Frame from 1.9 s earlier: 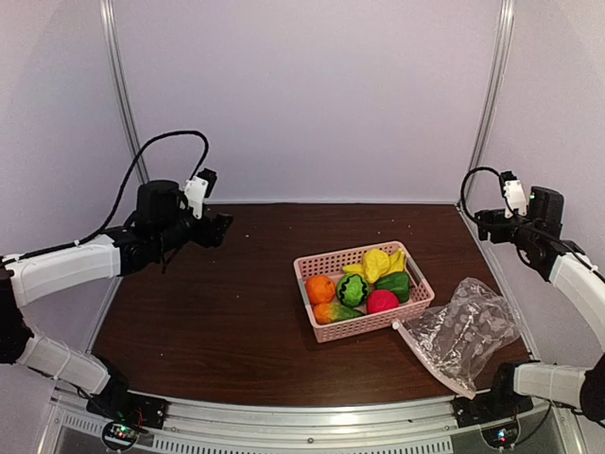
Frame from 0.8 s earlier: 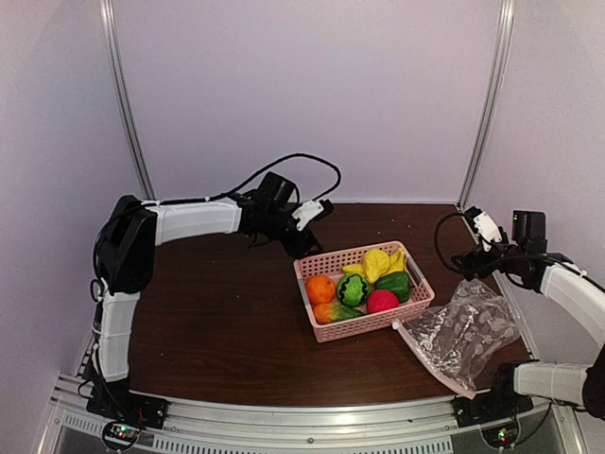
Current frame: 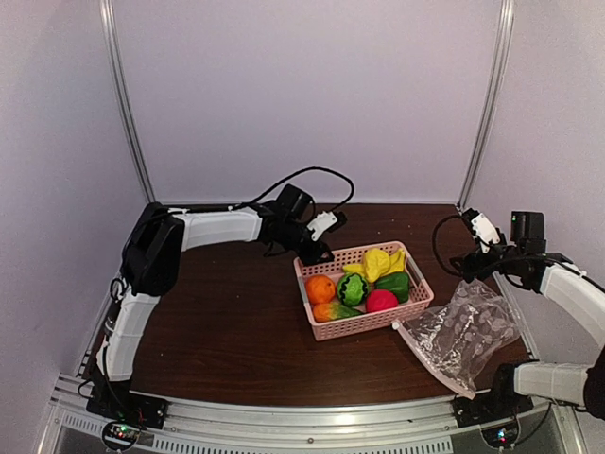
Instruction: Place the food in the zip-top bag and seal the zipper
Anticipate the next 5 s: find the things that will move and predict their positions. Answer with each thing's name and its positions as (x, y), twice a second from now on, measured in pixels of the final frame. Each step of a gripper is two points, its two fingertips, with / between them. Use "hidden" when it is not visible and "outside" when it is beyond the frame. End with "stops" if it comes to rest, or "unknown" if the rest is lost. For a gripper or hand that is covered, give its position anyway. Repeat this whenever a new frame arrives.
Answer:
pink plastic basket: (363, 290) (375, 274) (334, 245) (323, 240) (319, 237) stops
clear zip-top bag: (459, 335) (459, 335) (459, 335) (459, 336) (454, 327) (428, 275) (416, 281) (415, 282) (416, 281) (413, 279) (399, 265)
small toy watermelon: (352, 288) (368, 273) (331, 244) (322, 239) stops
yellow toy lemon: (375, 264) (382, 248) (329, 217) (316, 213) (310, 211) stops
red toy apple: (381, 303) (397, 281) (358, 241) (348, 233) (343, 230) stops
green toy bell pepper: (393, 286) (403, 265) (353, 226) (341, 219) (335, 216) stops
yellow toy bananas: (377, 265) (383, 249) (328, 220) (315, 217) (308, 216) stops
toy orange: (320, 288) (339, 281) (315, 259) (309, 254) stops
green-orange toy mango: (336, 312) (361, 297) (342, 265) (338, 257) stops
robot's left gripper: (328, 254)/(332, 260) (340, 246)/(341, 246) (296, 233)/(297, 233) (274, 223)/(291, 225) (307, 250)/(323, 256) (345, 257)/(357, 261) (360, 268)/(367, 272) (361, 275)/(369, 281) (350, 280)/(358, 289) (360, 274)/(367, 282) (362, 273)/(362, 273)
robot's right gripper: (450, 260)/(474, 242) (444, 258)/(463, 241) (437, 294)/(447, 270) (437, 326)/(443, 290) (437, 301)/(437, 300) (428, 250)/(428, 250) (422, 250)/(422, 250) (422, 250)/(422, 250) (421, 250)/(421, 250) (421, 248)/(421, 248) (421, 242)/(422, 239)

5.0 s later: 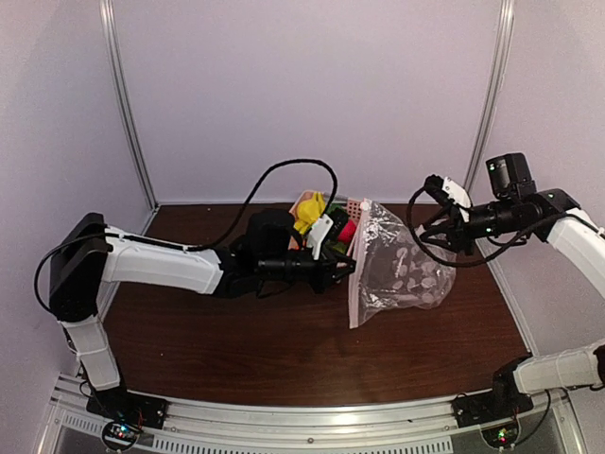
pink plastic basket: (319, 237) (319, 237) (319, 237) (319, 237) (349, 244) (393, 256) stops
clear zip-top bag: (398, 264) (286, 149) (263, 195) (246, 234) (251, 232) (262, 235) (270, 229) (273, 222) (276, 225) (275, 225) (273, 232)
small toy watermelon: (319, 236) (319, 236) (319, 236) (319, 237) (347, 245) (393, 256) stops
yellow toy lemon: (310, 211) (310, 211) (310, 211) (310, 211) (326, 222) (370, 237) stops
red toy apple: (343, 230) (343, 230) (343, 230) (343, 229) (364, 232) (406, 241) stops
green toy bell pepper: (335, 216) (335, 216) (335, 216) (335, 216) (347, 220) (386, 231) stops
yellow toy bananas: (308, 216) (308, 216) (308, 216) (309, 216) (323, 227) (365, 241) stops
toy orange: (306, 253) (306, 253) (306, 253) (307, 253) (342, 264) (392, 278) stops
green-orange toy mango: (336, 253) (336, 253) (336, 253) (337, 253) (369, 259) (419, 270) stops
robot's left gripper: (358, 265)/(358, 265) (238, 155)/(238, 155) (226, 223)/(226, 223) (237, 231)/(237, 231) (239, 229)/(239, 229) (261, 242)/(261, 242) (277, 229)/(277, 229) (283, 219)/(283, 219) (281, 217)/(281, 217) (271, 216)/(271, 216) (271, 225)/(271, 225)
robot's right gripper: (421, 238)/(424, 227) (396, 199)/(406, 186) (353, 217)/(371, 208) (351, 233)/(368, 228) (385, 231)/(386, 231) (422, 231)/(436, 230) (341, 207)/(358, 194) (302, 215)/(321, 208) (311, 208)/(311, 208) (309, 213)/(321, 210) (380, 198)/(401, 189)

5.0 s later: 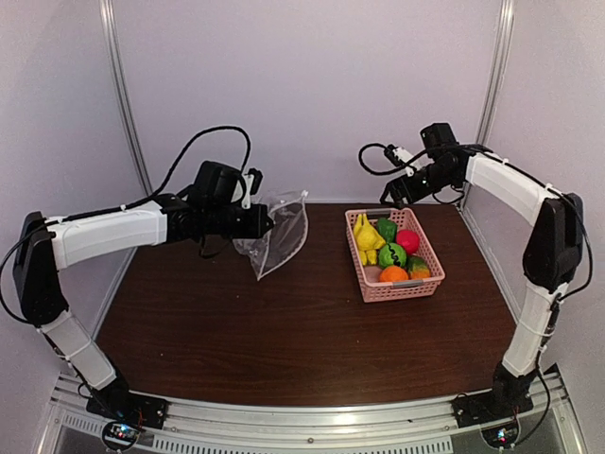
clear zip-top bag: (272, 233) (277, 242) (274, 238) (274, 242) (277, 244) (292, 239) (308, 235) (294, 248) (275, 246) (278, 249) (279, 250)
small toy watermelon: (392, 256) (392, 256) (392, 256) (390, 256) (386, 239) (360, 213) (325, 234) (312, 259) (273, 273) (265, 278) (265, 279)
robot's left gripper: (272, 225)/(272, 225) (274, 239)/(274, 239) (272, 233)/(272, 233) (271, 237)/(271, 237) (272, 240)/(272, 240) (296, 228)/(296, 228) (313, 216)/(313, 216) (309, 218)/(309, 218) (269, 224)/(269, 224) (282, 239)/(282, 239) (282, 239)/(282, 239)
robot's right gripper: (381, 202)/(401, 192) (389, 249)/(406, 237) (385, 259)/(403, 247) (383, 266)/(403, 253) (395, 256)/(412, 243) (350, 232)/(359, 216) (322, 224)/(336, 216) (319, 220)/(339, 208) (379, 218)/(397, 209) (365, 231)/(383, 219) (356, 243)/(372, 231)

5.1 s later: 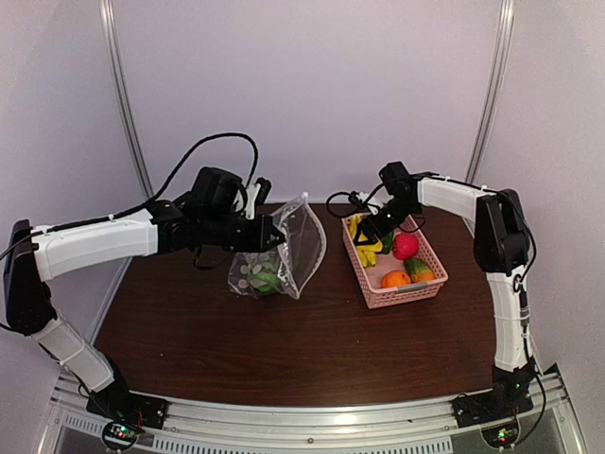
small toy watermelon: (266, 279) (266, 278) (266, 278) (272, 276) (277, 282) (274, 293) (273, 285) (270, 283) stops
yellow toy lemon: (367, 239) (370, 216) (342, 210) (315, 216) (311, 223) (309, 245) (295, 271) stops
red toy apple: (406, 246) (406, 246) (406, 246) (406, 246) (406, 246) (406, 246) (406, 246) (406, 246) (406, 247) (406, 238) (385, 215)
robot's left gripper: (283, 239)/(283, 239) (289, 237)/(289, 237) (300, 235)/(300, 235) (300, 224)/(300, 224) (293, 218)/(293, 218) (297, 214)/(297, 214) (278, 216)/(278, 216) (290, 225)/(290, 225) (289, 232)/(289, 232) stops
robot's right gripper: (356, 243)/(370, 234) (367, 219)/(381, 208) (331, 224)/(337, 211) (308, 220)/(312, 213) (306, 218)/(315, 212) (302, 227)/(318, 220) (365, 176)/(382, 172) (387, 230)/(409, 215) (394, 251)/(412, 232) (398, 257)/(412, 241) (380, 209)/(395, 195)

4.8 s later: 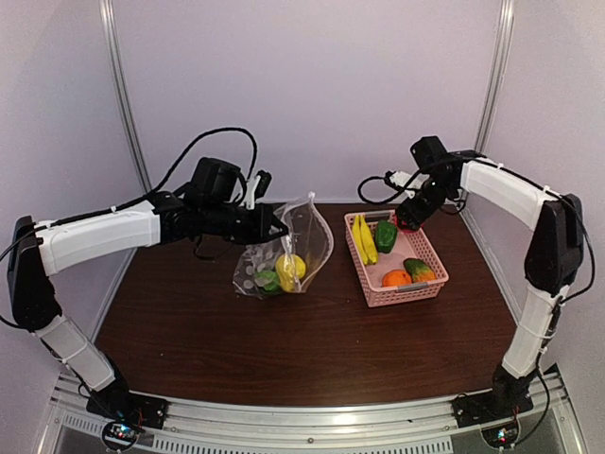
clear zip-top bag: (285, 250) (286, 250) (285, 250) (275, 215) (254, 203) (251, 250) (262, 256) stops
small toy watermelon: (267, 281) (267, 281) (267, 280) (256, 260) (235, 243) (224, 286) stops
yellow toy lemon: (290, 271) (291, 271) (290, 269) (275, 245) hidden (243, 283) (249, 282) stops
red toy apple: (408, 219) (334, 206) (313, 230) (290, 236) (260, 233) (253, 279) (263, 283) (265, 281) stops
green toy bell pepper: (385, 236) (385, 236) (385, 236) (385, 236) (385, 236) (385, 236) (385, 236) (385, 236) (385, 234) (386, 218) (335, 203)
robot's left gripper: (287, 231)/(287, 231) (289, 231)/(289, 231) (289, 229)/(289, 229) (265, 179)/(265, 179) (234, 177)/(234, 177) (234, 216)/(234, 216) (260, 224)/(260, 224) (262, 222)/(262, 222) (262, 221)/(262, 221) (265, 221)/(265, 221) (274, 222)/(274, 222)
robot's right gripper: (400, 227)/(416, 211) (328, 211)/(338, 202) (305, 234)/(319, 225) (321, 182)/(337, 173) (349, 186)/(368, 174) (384, 198)/(407, 187) (389, 240)/(412, 231) (375, 229)/(399, 225) (374, 234)/(397, 233) (382, 212)/(401, 212) (336, 195)/(345, 191)

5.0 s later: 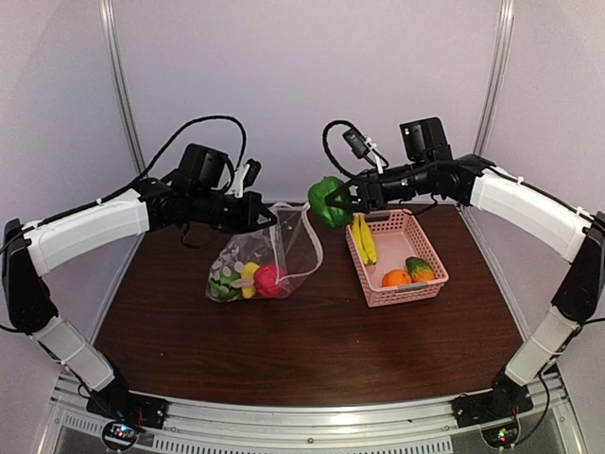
clear zip-top bag: (267, 254) (284, 249) (287, 252) (282, 246) (259, 218) (290, 251) (298, 234) (311, 216) (263, 252) (271, 260) (271, 260)
small toy watermelon: (225, 285) (248, 283) (257, 296) (251, 291) (218, 259) (251, 283) (273, 276) (317, 259) (234, 303) stops
yellow toy lemon: (252, 279) (270, 272) (276, 279) (270, 274) (240, 244) (274, 270) (286, 262) (328, 241) (236, 274) (249, 281) (249, 281)
red toy apple: (269, 280) (289, 268) (300, 269) (291, 265) (260, 244) (290, 276) (297, 268) (319, 258) (259, 285) (265, 295) (265, 295)
green toy bell pepper: (330, 201) (309, 229) (313, 225) (302, 243) (272, 224) (307, 258) (302, 246) (314, 235) (280, 263) (287, 280) (287, 280)
robot's left gripper: (276, 221)/(276, 221) (289, 207)/(289, 207) (296, 206)/(296, 206) (279, 195)/(279, 195) (294, 212)/(294, 212) (306, 212)/(306, 212) (303, 209)/(303, 209) (275, 185)/(275, 185) (281, 209)/(281, 209) (283, 216)/(283, 216) (286, 215)/(286, 215)
robot's right gripper: (327, 200)/(336, 195) (300, 228)/(313, 223) (298, 222)/(316, 217) (298, 201)/(312, 199) (325, 178)/(340, 173) (328, 241)/(349, 235) (334, 219)/(334, 219) (323, 192)/(323, 192) (328, 202)/(339, 196) (385, 240)/(401, 229) (392, 272)/(408, 259)

